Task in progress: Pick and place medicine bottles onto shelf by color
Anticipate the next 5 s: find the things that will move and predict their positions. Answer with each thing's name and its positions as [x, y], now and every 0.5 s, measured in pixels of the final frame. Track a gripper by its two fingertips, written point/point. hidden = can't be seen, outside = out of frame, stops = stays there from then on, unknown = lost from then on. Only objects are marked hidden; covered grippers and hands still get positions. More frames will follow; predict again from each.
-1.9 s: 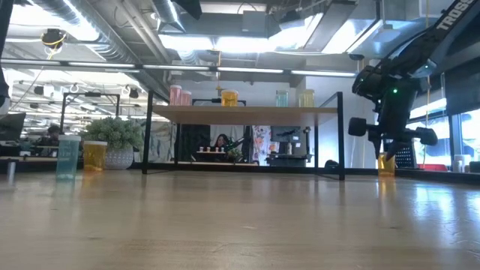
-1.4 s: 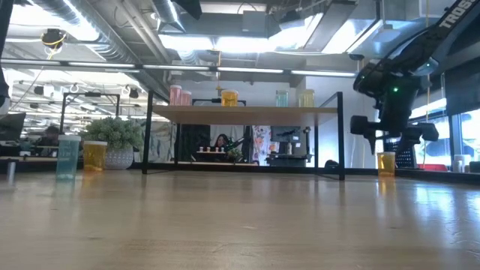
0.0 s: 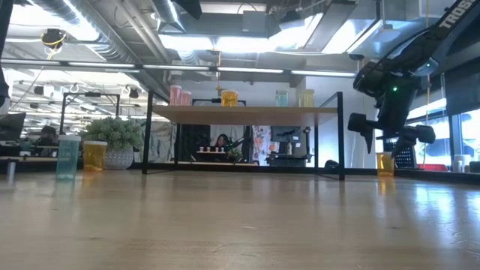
robot's right gripper: [369, 152]/[391, 157] [371, 145]/[392, 151] [376, 145]/[394, 150] [376, 146]/[393, 150] [370, 156]/[388, 160] [381, 129]/[400, 131] [378, 132]/[396, 134] [372, 134]/[401, 139] [371, 152]/[399, 157] [375, 151]/[399, 157] [374, 148]/[396, 156]

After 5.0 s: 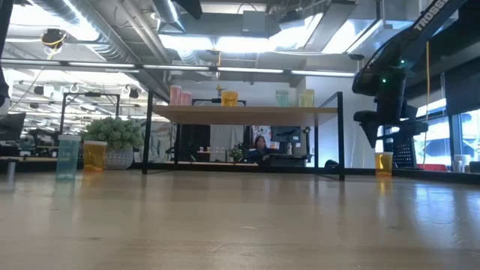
robot's right gripper: [374, 148]/[396, 156] [374, 149]/[394, 157] [378, 152]/[396, 159] [382, 153]/[396, 158] [377, 154]/[393, 158] [370, 155]/[388, 159] [369, 156]/[388, 159] [372, 157]/[392, 160] [376, 158]/[396, 160] [376, 158]/[396, 160] [370, 153]/[391, 155]

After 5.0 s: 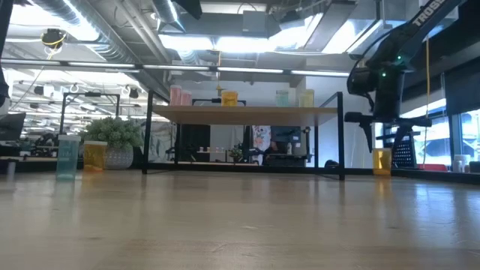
orange medicine bottle: [382, 161] [383, 149] [391, 137] [387, 115] [390, 102] [366, 69] [322, 53] [285, 69] [264, 99] [251, 133] [245, 154]
robot's left gripper: [201, 18]/[202, 15] [201, 18]/[202, 15] [209, 14]/[210, 11] [207, 15]/[209, 11] [206, 16]/[208, 12] [199, 23]/[200, 18] [194, 2]/outside outside outside outside outside
robot's right gripper: [370, 153]/[391, 155] [372, 140]/[392, 143] [380, 127]/[399, 129] [381, 102]/[393, 111] [394, 87]/[396, 98] [372, 49]/[369, 63] [329, 37]/[328, 50] [284, 53]/[283, 65] [265, 82]/[264, 92] [252, 122]/[252, 127] [249, 146]/[247, 149]

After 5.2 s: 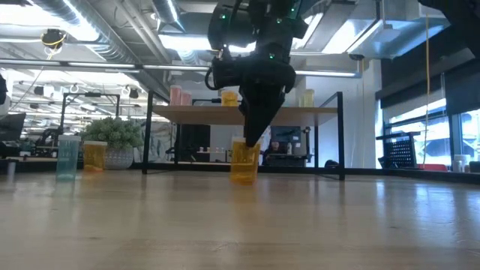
robot's left gripper: outside outside outside outside outside outside outside [209, 27]/[207, 16] [223, 46]/[221, 37] [246, 61]/[245, 54] [235, 70]/[236, 63]
robot's right gripper: [249, 146]/[247, 149] [247, 147]/[248, 149] [248, 148]/[248, 149] [250, 126]/[250, 128] [248, 82]/[249, 89] outside/[266, 12] outside outside outside outside outside

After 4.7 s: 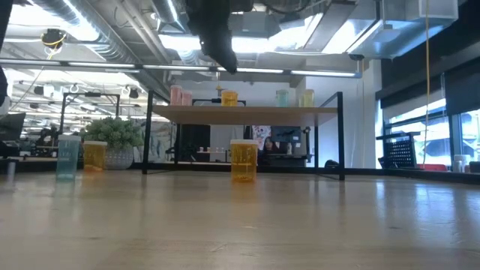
robot's left gripper: [236, 70]/[236, 63] [236, 71]/[236, 63] [236, 74]/[241, 63] [240, 76]/[248, 56] [242, 117]/[249, 102] [242, 135]/[247, 127] [241, 145]/[245, 140] [240, 151]/[244, 148] stops

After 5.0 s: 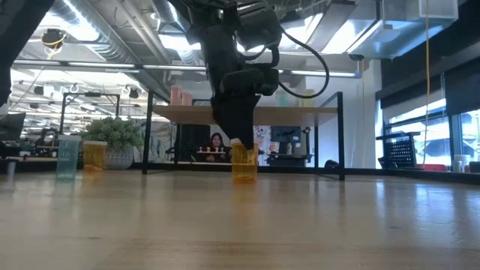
orange medicine bottle: [245, 160] [245, 153] [258, 85] [245, 48] [231, 64] [226, 79] [227, 90] [227, 95] stops
robot's left gripper: [243, 152]/[248, 149] [242, 147]/[249, 140] [255, 81]/[263, 69] [244, 42]/[252, 31] [228, 60]/[235, 54] [226, 75]/[232, 69] [228, 87]/[234, 83] stops

